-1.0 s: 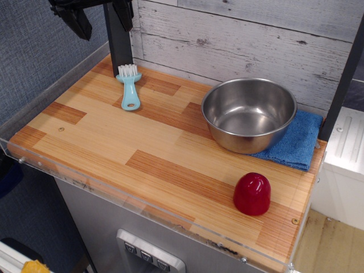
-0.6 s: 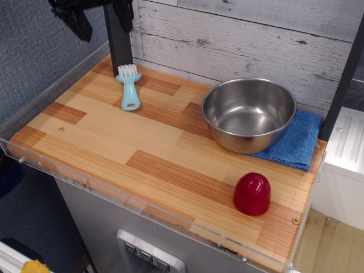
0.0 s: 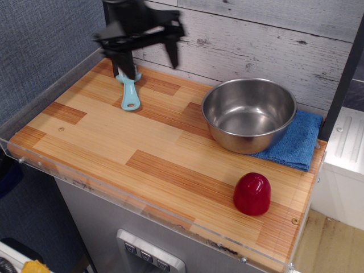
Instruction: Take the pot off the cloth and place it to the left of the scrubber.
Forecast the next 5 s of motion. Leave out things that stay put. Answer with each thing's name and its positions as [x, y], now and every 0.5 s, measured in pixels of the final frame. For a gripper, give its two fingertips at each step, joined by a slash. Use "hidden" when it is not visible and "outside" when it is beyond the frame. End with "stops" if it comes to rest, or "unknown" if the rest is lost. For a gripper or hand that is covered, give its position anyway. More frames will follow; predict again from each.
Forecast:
stainless steel pot: [249, 115] [249, 115] [249, 115] [252, 117] [257, 116] [222, 99] [163, 77] [108, 72] [73, 88] [70, 108] [70, 109]
black robot gripper: [132, 78]/[175, 68] [178, 107]/[221, 100] [192, 130]/[233, 126] [204, 131]/[221, 129] [208, 129]/[218, 127] [173, 113]/[183, 111] [115, 95]/[125, 93] [64, 93]/[74, 90] [32, 110]/[42, 106] [29, 128]/[42, 123] [25, 127]/[48, 120]

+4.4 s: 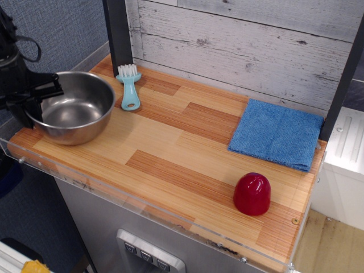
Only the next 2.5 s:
black robot gripper: [30, 128]/[41, 123] [26, 127]/[47, 121] [22, 127]/[53, 118] [18, 126]/[59, 116] [24, 98]/[69, 86] [31, 69]/[77, 56]

